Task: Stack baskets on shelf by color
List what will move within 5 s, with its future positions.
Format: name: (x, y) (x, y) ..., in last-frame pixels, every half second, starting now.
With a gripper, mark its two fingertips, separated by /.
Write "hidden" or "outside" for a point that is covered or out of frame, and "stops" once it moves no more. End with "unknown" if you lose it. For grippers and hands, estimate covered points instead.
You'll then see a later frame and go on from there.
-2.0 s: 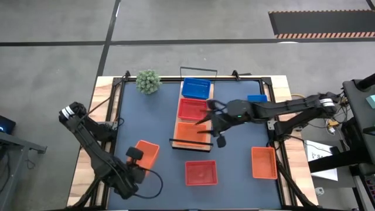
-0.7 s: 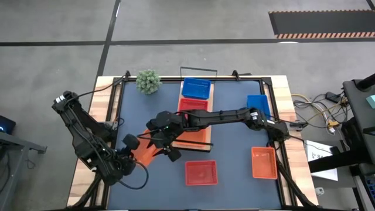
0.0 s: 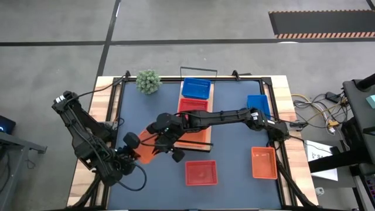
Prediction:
orange basket: (148, 145) (154, 135) (169, 124) (181, 119) (190, 118) (196, 118) (195, 120) (193, 123) (191, 126) (191, 128) (191, 131)
robot's left gripper: (140, 156)/(140, 156) (145, 147)/(142, 152) (142, 121)/(145, 126) (145, 128)/(147, 133) (145, 158)/(145, 158) (144, 146)/(144, 146) (146, 142)/(146, 142) stops
robot's right gripper: (153, 153)/(153, 153) (160, 145)/(160, 145) (168, 134)/(168, 134) (179, 127)/(179, 127) (183, 130)/(183, 130) (195, 124)/(195, 124) (191, 128)/(191, 128) (188, 134)/(188, 134) (186, 136)/(186, 136) stops

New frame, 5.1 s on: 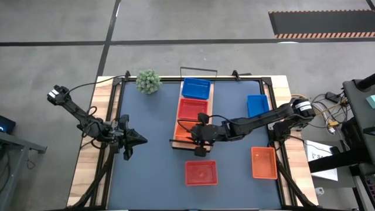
blue basket: (258, 108) (258, 108) (258, 108) (258, 108) (258, 108) (258, 108) (258, 108) (259, 107) (249, 98) (216, 87) (197, 88)
robot's left gripper: (146, 141)/(146, 141) (146, 141)/(146, 141) (146, 141)/(146, 141) (149, 143)/(149, 143) (151, 140)/(151, 140) (156, 129)/(156, 129) (152, 121)/(152, 121) stops
robot's right gripper: (186, 137)/(187, 132) (187, 135)/(187, 135) (187, 134)/(187, 134) (198, 136)/(198, 136) (215, 113)/(215, 113) (238, 107)/(240, 107) (245, 106)/(250, 104) (245, 108)/(248, 107) (244, 101)/(244, 101) (204, 93)/(204, 93) (196, 91)/(196, 91)

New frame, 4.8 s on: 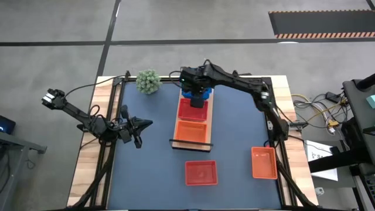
robot's left gripper: (152, 121)/(152, 121) (151, 121)/(151, 121) (151, 121)/(151, 121) (151, 121)/(151, 121) (152, 122)/(152, 122) (152, 123)/(152, 123) (159, 116)/(159, 116) (172, 96)/(172, 96) (178, 91)/(178, 91) stops
robot's right gripper: (195, 91)/(195, 91) (196, 90)/(196, 90) (194, 90)/(194, 88) (193, 89)/(193, 87) (193, 93)/(193, 93) (191, 113)/(191, 113) (207, 114)/(207, 114) stops

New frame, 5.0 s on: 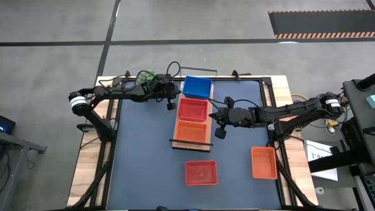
red basket: (201, 173) (201, 173) (201, 173) (201, 173) (201, 173) (201, 173) (201, 173) (201, 171) (196, 172) (187, 173) (190, 134)
robot's left gripper: (181, 92)/(181, 92) (174, 104)/(174, 104) (172, 122)/(172, 122) (172, 128)/(172, 128) (172, 136)/(172, 136) (172, 138)/(172, 138) (172, 138)/(172, 138) (172, 138)/(172, 138) (171, 138)/(171, 138) (158, 129)/(158, 129) (154, 129)/(154, 129)
robot's right gripper: (208, 115)/(208, 115) (211, 112)/(211, 112) (208, 113)/(208, 113) (209, 136)/(209, 131) (214, 172)/(213, 167) (211, 189)/(210, 181) (206, 187)/(205, 180) (202, 184)/(202, 180) (202, 184)/(202, 184) (193, 187)/(193, 187) (191, 138)/(191, 138)

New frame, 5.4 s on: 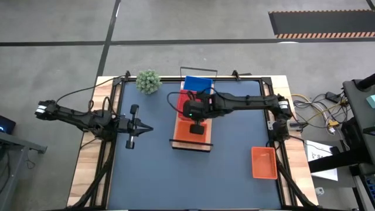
red basket: (193, 102) (191, 105) (192, 108) stops
robot's right gripper: (192, 114)/(192, 114) (191, 115)/(191, 115) (191, 115)/(191, 115) (192, 116)/(192, 116) (192, 117)/(193, 113) (199, 118)/(199, 118) (220, 148)/(220, 148) (256, 177)/(258, 177) (254, 173)/(261, 170) (248, 172)/(255, 170) (247, 173)/(252, 171)

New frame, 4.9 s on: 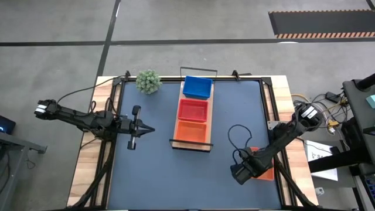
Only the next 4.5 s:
orange basket: (261, 164) (254, 152) (246, 133) (228, 122) (204, 114) (190, 124) (191, 126) (191, 127) stops
robot's right gripper: (247, 172)/(253, 171) (249, 166)/(249, 166) (244, 148)/(244, 148) (231, 139)/(231, 139) (207, 127)/(207, 127) (198, 135)/(198, 135) (198, 137)/(198, 137) (198, 137)/(198, 137) (197, 138)/(197, 135) (193, 137)/(193, 136)

